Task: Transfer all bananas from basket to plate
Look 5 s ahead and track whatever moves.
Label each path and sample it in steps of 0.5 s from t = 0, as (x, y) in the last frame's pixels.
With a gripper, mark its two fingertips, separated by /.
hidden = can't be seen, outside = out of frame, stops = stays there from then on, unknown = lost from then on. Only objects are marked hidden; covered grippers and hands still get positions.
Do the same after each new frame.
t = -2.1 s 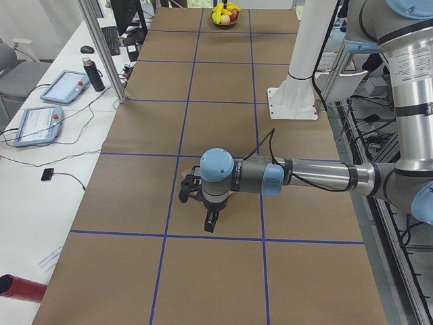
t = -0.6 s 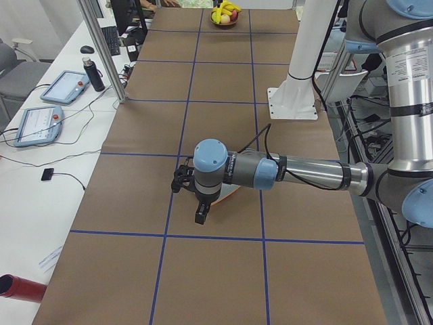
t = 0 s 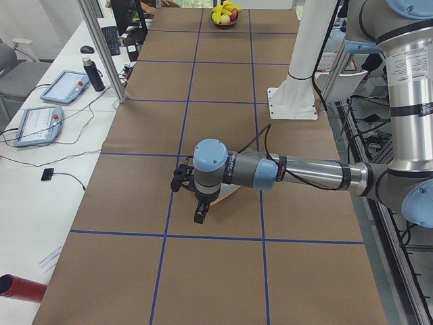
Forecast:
yellow banana: (219, 12) (218, 12) (218, 12) (216, 11) (210, 10) (204, 9) (199, 12) (197, 29) (195, 47) (195, 62) (205, 68)
robot's left gripper: (201, 219)/(210, 197) (201, 218)/(210, 196) (201, 218)/(210, 195) (201, 218)/(210, 195) (198, 214)/(208, 192) (175, 201)/(191, 182) (152, 182)/(169, 165) (163, 147)/(177, 132) (179, 106)/(185, 88) (194, 86)/(193, 67) (204, 80)/(199, 63)
robot's right gripper: (222, 6)/(216, 1) (223, 8)/(216, 4) (226, 10)/(220, 7) (223, 9)/(219, 8) (219, 4)/(215, 2) outside (203, 10)/(201, 8) (196, 27)/(195, 26) (192, 46)/(193, 46) (198, 63)/(199, 63) (207, 70)/(207, 71)

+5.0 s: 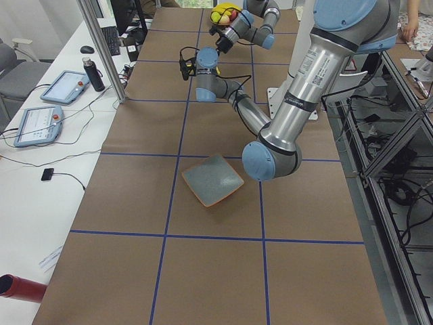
yellow banana: (205, 68) (209, 69) (213, 70) (215, 69) (216, 70) (214, 77) (212, 108) (209, 135) (207, 157) (206, 170) (207, 174)
robot's left gripper: (203, 81)/(199, 63) (204, 79)/(199, 61) (203, 76)/(199, 64) (203, 73)/(201, 66) (203, 73)/(201, 65) (202, 79)/(199, 72) (203, 109)/(201, 102) (205, 144)/(204, 136) (198, 166)/(197, 159) (196, 174)/(195, 165) (190, 173)/(190, 158)
robot's right gripper: (206, 70)/(206, 70) (215, 72)/(215, 73) (218, 71)/(218, 72) (219, 67)/(219, 69) (220, 62)/(219, 65) (207, 59)/(208, 61) (196, 49)/(198, 45) (200, 32)/(200, 26) (206, 19)/(204, 13) (210, 12)/(207, 6) (215, 6)/(211, 1)

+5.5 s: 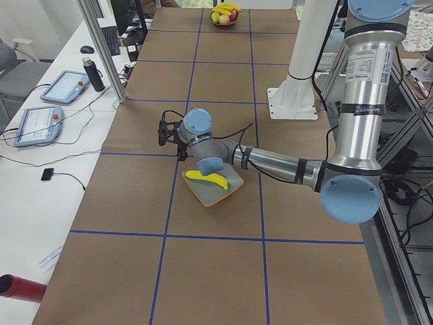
yellow banana: (225, 7) (225, 7) (225, 7) (225, 7) (225, 7) (225, 7) (224, 7) (222, 5) (219, 3) (216, 1) (211, 2)
robot's left gripper: (179, 157)/(179, 136) (178, 151)/(179, 130) (177, 150)/(178, 130) (177, 150)/(178, 129) (177, 150)/(178, 130) (177, 150)/(179, 130) (177, 150)/(179, 130) (178, 151)/(179, 130) (178, 151)/(179, 131) (179, 152)/(180, 132) (178, 147)/(180, 127)
robot's right gripper: (222, 3)/outside (228, 4)/outside (224, 2)/outside (227, 6)/(229, 2) (227, 10)/(230, 6) (228, 12)/(230, 8) (228, 11)/(229, 8) (227, 9)/(227, 6) (224, 4)/(224, 1) (221, 1)/outside outside

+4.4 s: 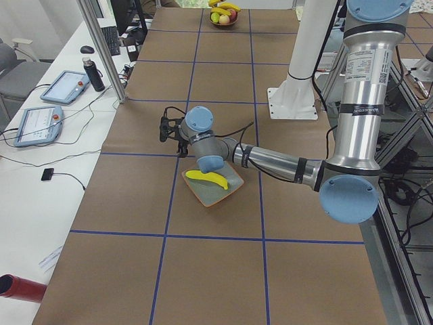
yellow banana: (217, 1) (212, 2) (206, 4) (198, 10) (190, 15) (191, 22) (197, 29) (203, 35) (205, 36) stops
robot's left gripper: (179, 152)/(180, 132) (179, 149)/(180, 129) (175, 134)/(178, 114) (181, 107)/(186, 89) (188, 85)/(192, 67) (193, 73)/(197, 56) (200, 71)/(204, 53) (205, 69)/(210, 52) (210, 68)/(215, 51) stops
robot's right gripper: (222, 2)/outside outside outside outside (187, 1)/(189, 2) (187, 15)/(191, 16) (195, 25)/(198, 26) (201, 27)/(204, 29) (204, 30)/(207, 32) (207, 31)/(210, 33) (208, 32)/(210, 34)

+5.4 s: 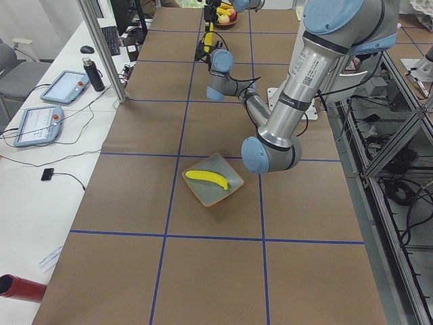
yellow banana: (208, 178) (208, 178) (208, 178) (208, 178) (208, 178) (207, 176) (205, 172) (203, 167) (201, 169) (200, 172) hidden
yellow banana: (208, 36) (219, 48) (218, 60) (216, 71) (214, 92) (214, 123) (214, 143) (213, 164) (211, 168) stops
robot's left gripper: (211, 60)/(214, 51) (211, 62)/(213, 54) (210, 66)/(213, 59) (209, 79)/(211, 72) (205, 105)/(206, 97) (216, 144)/(217, 135) (221, 179)/(221, 171) (218, 184)/(219, 172) (216, 185)/(218, 165) (202, 182)/(204, 161) (187, 185)/(195, 164)
robot's right gripper: (208, 33)/(210, 35) (205, 28)/(209, 33) (202, 20)/(206, 26) (194, 15)/(200, 20) (194, 19)/(198, 18) (202, 16)/(203, 12) (205, 11)/(205, 6) (205, 9)/(205, 5) (204, 9)/(204, 4) (205, 8)/(205, 4) (215, 6)/(214, 1)

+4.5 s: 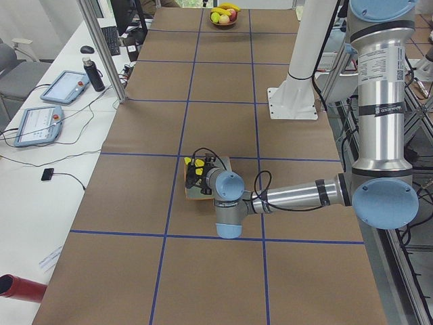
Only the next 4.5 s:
yellow banana: (222, 12) (222, 12) (222, 12) (222, 12) (222, 12) (222, 12) (222, 12) (220, 7) (217, 1) hidden
robot's left gripper: (200, 183)/(204, 162) (186, 184)/(194, 163) (180, 179)/(190, 158) (181, 178)/(191, 158) (181, 178)/(191, 157) (181, 178)/(191, 158) (181, 178)/(191, 158) (181, 178)/(191, 158) (180, 177)/(190, 157) (169, 160)/(177, 138)
robot's right gripper: (205, 8)/(205, 4) (217, 5)/(216, 1) (225, 5)/outside (221, 8)/(223, 3) (220, 12)/(222, 5) (220, 14)/(223, 7) (221, 16)/(222, 11) (220, 14)/(221, 9) (217, 5)/(218, 1) outside

